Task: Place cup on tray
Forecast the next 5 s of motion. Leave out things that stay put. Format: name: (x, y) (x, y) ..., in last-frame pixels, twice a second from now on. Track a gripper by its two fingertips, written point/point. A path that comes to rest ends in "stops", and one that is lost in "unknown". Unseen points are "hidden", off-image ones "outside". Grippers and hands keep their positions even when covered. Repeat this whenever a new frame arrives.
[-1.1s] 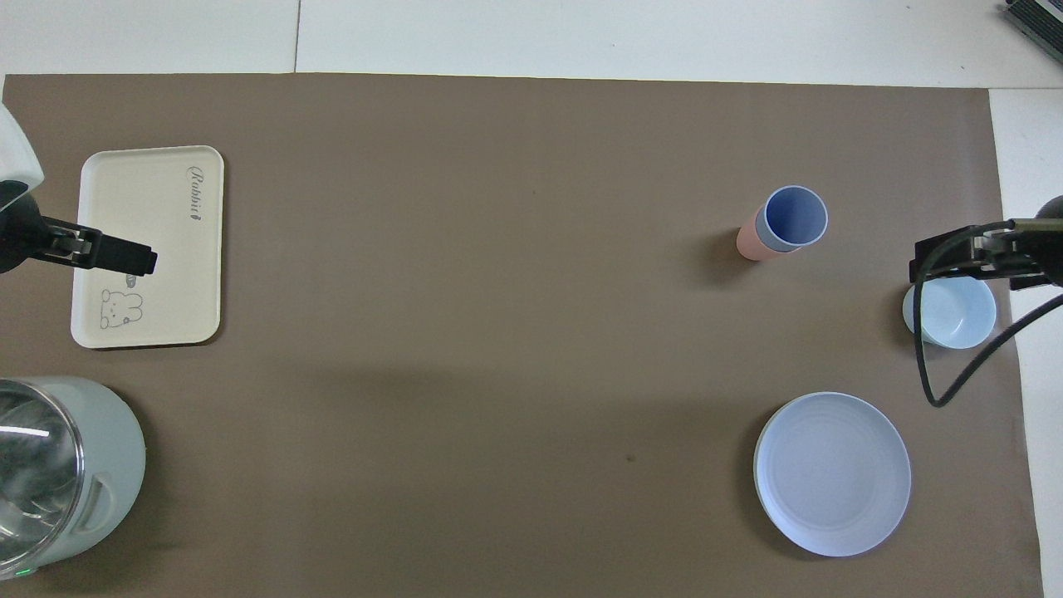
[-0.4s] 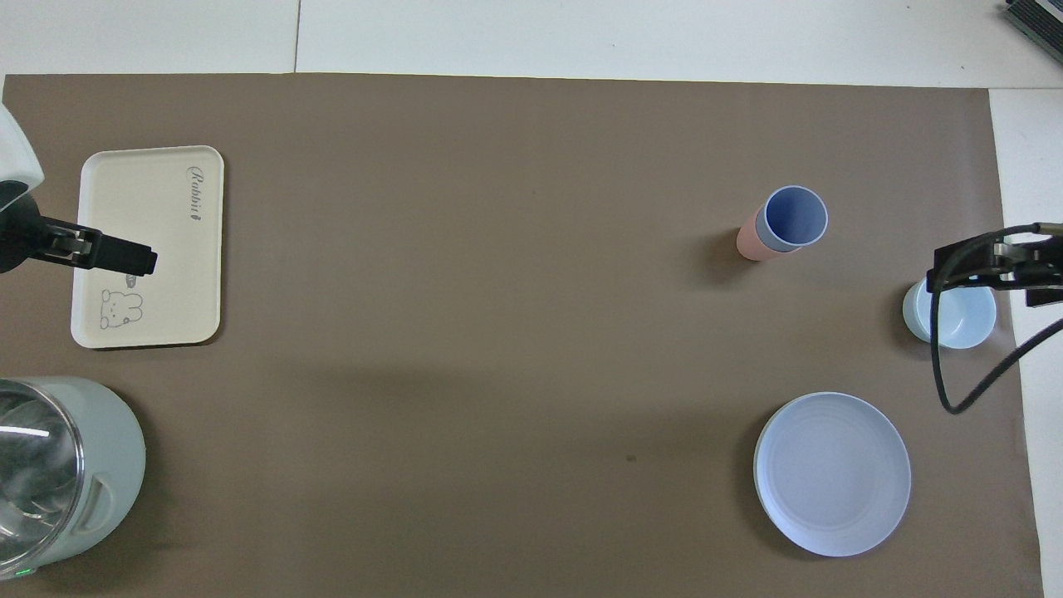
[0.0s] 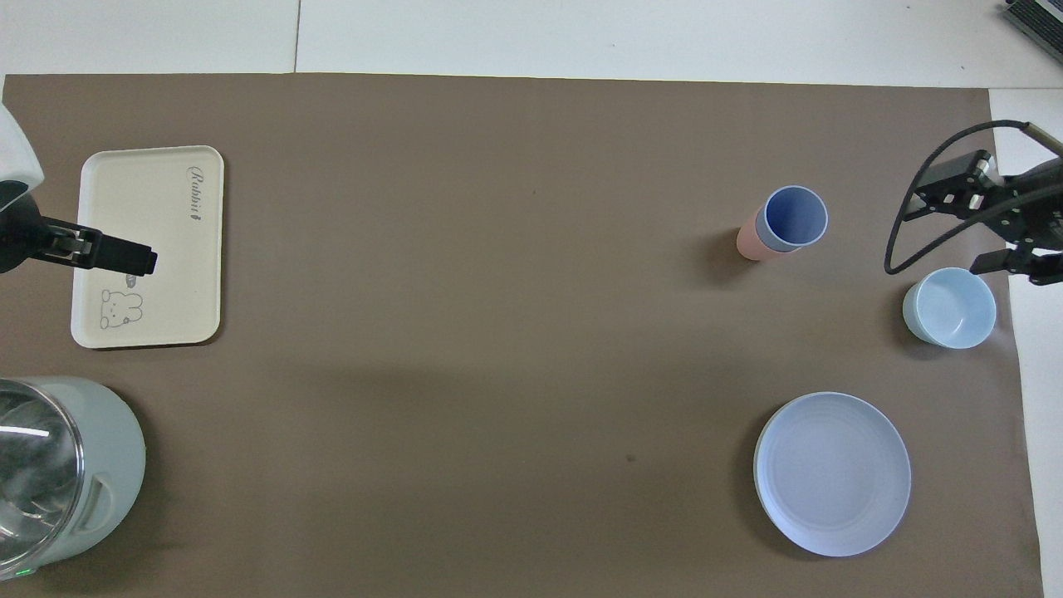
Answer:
blue cup: (786, 223) (786, 223) (786, 223) (786, 223) (784, 223) (764, 222) (735, 217) (657, 211) (570, 205) (520, 211) (512, 213)
pink cup: (772, 231) (772, 231) (772, 231) (772, 231) (772, 231) (756, 228) (731, 223) (657, 216) (574, 211) (528, 217) (521, 218)
robot's left gripper: (146, 261)/(60, 243) (146, 261)/(60, 243) (146, 261)/(60, 243) (146, 261)/(60, 243) (146, 261)/(60, 243) (146, 261)/(60, 243) (149, 261)/(63, 243) (221, 253)/(134, 250) (375, 215)/(306, 239) (478, 212)/(426, 237) (489, 199)/(446, 223)
robot's right gripper: (973, 262)/(909, 212) (911, 213)/(873, 158) (839, 221)/(818, 168) (792, 246)/(774, 195) (775, 263)/(758, 212) (752, 259)/(737, 213) (723, 254)/(708, 207) (664, 251)/(650, 202) (566, 245)/(555, 190) (535, 252)/(525, 197) (528, 254)/(518, 198)

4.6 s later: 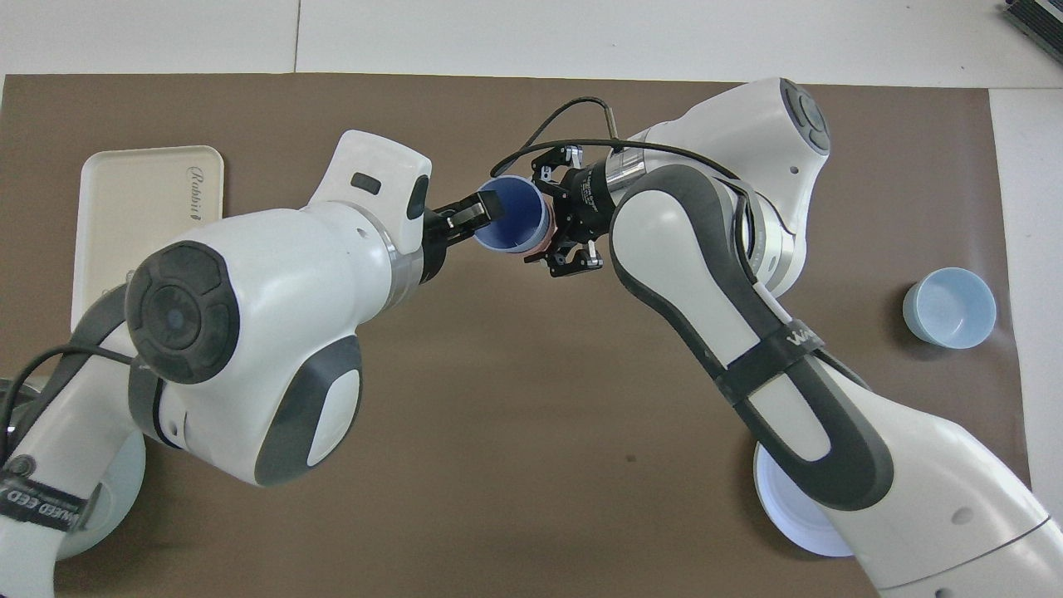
blue cup: (512, 214) (512, 213) (515, 204) (490, 203) (263, 182) (176, 205) (113, 230) (133, 246) stops
pink cup: (520, 219) (521, 218) (529, 210) (535, 206) (631, 174) (725, 197) (804, 222) (809, 240) stops
robot's left gripper: (490, 207)/(441, 231) (489, 200)/(449, 222) (488, 209)/(483, 212) (450, 215)/(445, 217) (231, 188)/(227, 190) (32, 218)/(29, 219) (81, 231)/(78, 232) (105, 245)/(86, 248) (80, 220)/(24, 223) (79, 239)/(2, 226) (122, 263)/(34, 251)
robot's right gripper: (529, 255)/(519, 199) (529, 253)/(519, 197) (535, 246)/(526, 188) (541, 240)/(533, 181) (629, 210)/(625, 151) (751, 210)/(761, 161) (783, 255)/(794, 210) (787, 271)/(796, 222) (807, 274)/(817, 218) (873, 283)/(867, 225) (917, 283)/(863, 248)

